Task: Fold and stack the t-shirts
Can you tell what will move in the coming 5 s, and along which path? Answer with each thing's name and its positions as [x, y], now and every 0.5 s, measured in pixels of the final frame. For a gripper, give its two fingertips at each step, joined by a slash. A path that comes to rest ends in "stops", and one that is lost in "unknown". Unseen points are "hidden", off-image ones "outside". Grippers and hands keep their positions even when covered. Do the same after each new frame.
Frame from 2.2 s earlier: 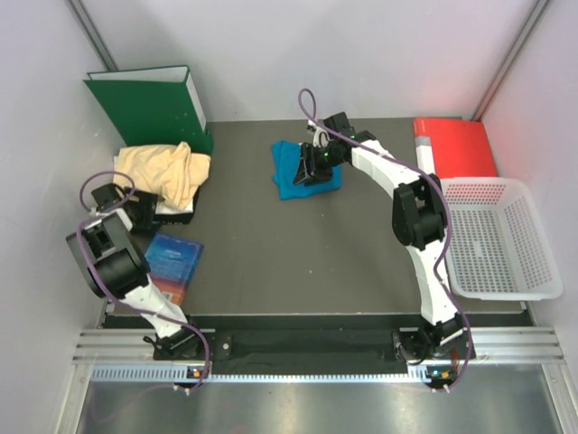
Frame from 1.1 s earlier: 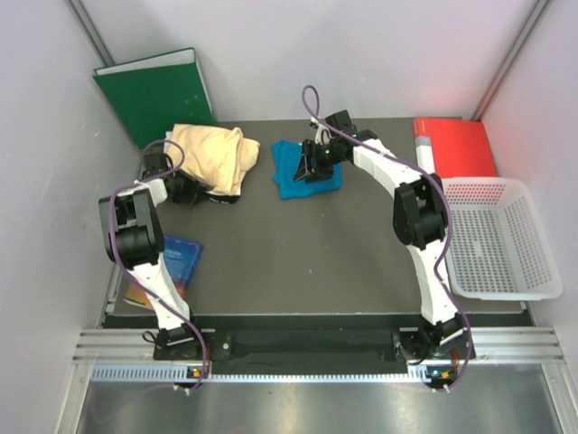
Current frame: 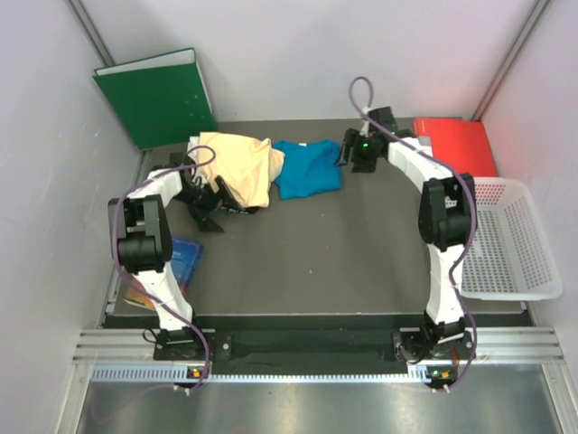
teal folded t-shirt: [307, 169] [307, 169] [307, 169] [311, 173] [319, 181] [322, 185] [324, 186] [327, 188] [326, 189] [310, 174] [299, 143]
robot's left gripper: [225, 230]/[244, 210] [203, 219]/[228, 203] [186, 182]/[212, 167] [223, 171]/[248, 159] [281, 188]/[304, 182] [283, 193]/[305, 187] [297, 194]/[317, 188] [314, 199]/[315, 199] [310, 197]/[311, 197] [305, 169]/[305, 169] [285, 141]/[286, 141]
robot's right gripper: [336, 165]/[352, 170] [341, 160]/[356, 168] [330, 172]/[346, 180] [330, 182]/[330, 182] [349, 203]/[349, 203] [350, 203]/[350, 203] [351, 203]/[351, 203] [352, 202]/[353, 202] [349, 197]/[365, 201] [357, 179]/[374, 184] [354, 185]/[371, 191]

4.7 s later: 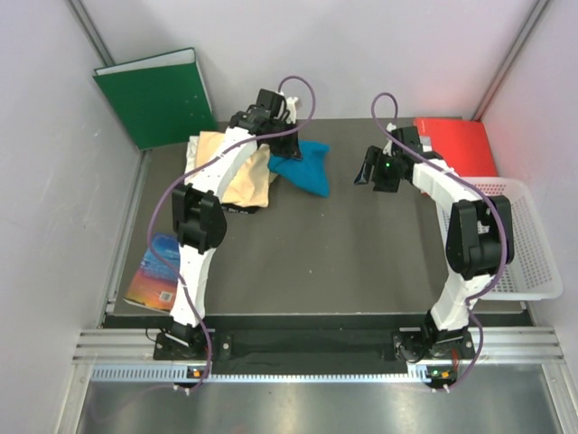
teal folded t-shirt: [303, 166] [298, 130] [259, 101] [244, 121] [237, 143] [234, 159] [233, 161] [233, 162] [232, 162] [231, 162] [229, 157]
robot's left gripper: [299, 158]/[300, 158] [289, 127]/[289, 127] [254, 82]/[254, 82] [239, 136]/[239, 135] [237, 133]/[237, 133] [221, 179]/[221, 179] [205, 192]/[223, 180] [202, 175]/[220, 162] [207, 174]/[220, 162] [211, 167]/[216, 163] [210, 149]/[211, 149]
robot's right gripper: [356, 183]/[373, 188] [353, 186]/[370, 192] [351, 189]/[368, 195] [351, 190]/[368, 196] [348, 191]/[364, 197] [346, 189]/[362, 195] [321, 164]/[336, 168] [266, 163]/[278, 167] [255, 165]/[266, 171] [253, 169]/[253, 170] [258, 176]/[258, 176]

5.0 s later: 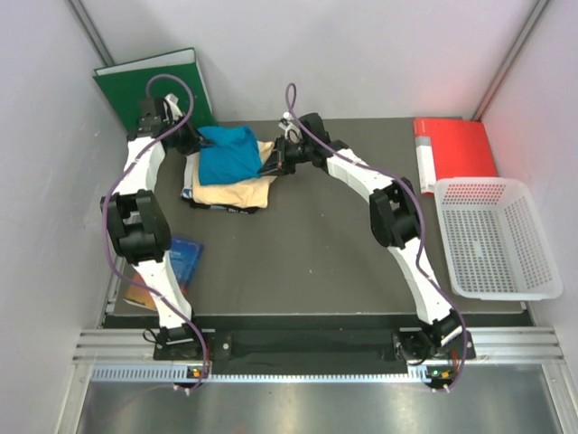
robot's left gripper: [211, 144]/[211, 144] [218, 135]/[219, 134] [213, 142]/[218, 138] [189, 138]/[212, 123] [225, 120]/[226, 120] [275, 154]/[275, 154] [247, 157]/[247, 157] [250, 141]/[250, 141] [274, 151]/[274, 151] [272, 164]/[272, 164] [297, 152]/[297, 152]
robot's right gripper: [257, 175]/[257, 175] [254, 174]/[254, 174] [253, 176]/[253, 176] [255, 184]/[262, 189] [286, 179]/[310, 178] [310, 163]/[335, 164] [312, 170]/[337, 171] [313, 170]/[338, 171] [314, 171]/[339, 172] [317, 172]/[342, 173] [322, 176]/[348, 177]

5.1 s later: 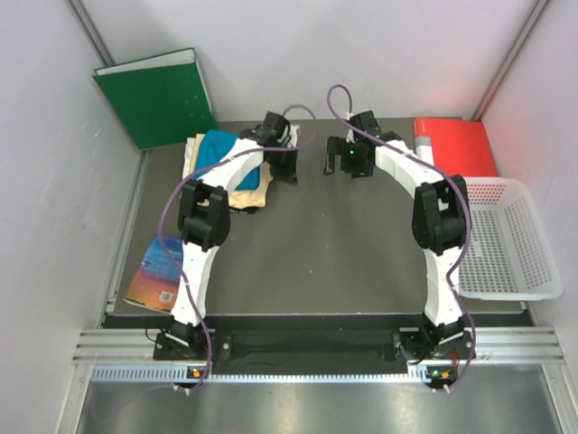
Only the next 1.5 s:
teal folded t-shirt: [228, 161] [212, 162] [182, 164] [152, 167]
stack of folded shirts with pale yellow shirt: [229, 172] [214, 173] [186, 175] [159, 177]
robot's left gripper: [295, 183]/[295, 183] [269, 193]/[269, 193] [236, 193]/[236, 193] [196, 196]/[198, 195]

